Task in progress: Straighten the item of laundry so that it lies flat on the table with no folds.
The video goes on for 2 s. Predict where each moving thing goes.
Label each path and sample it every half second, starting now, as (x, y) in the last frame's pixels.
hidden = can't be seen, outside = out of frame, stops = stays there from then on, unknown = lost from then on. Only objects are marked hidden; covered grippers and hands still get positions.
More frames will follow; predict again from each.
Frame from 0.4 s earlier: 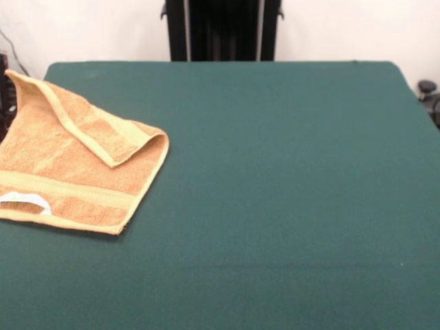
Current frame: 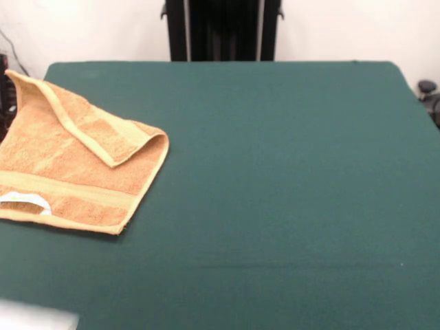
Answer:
white paper sign with red writing: (34, 319) (203, 184) (234, 191) (231, 198) (220, 192)

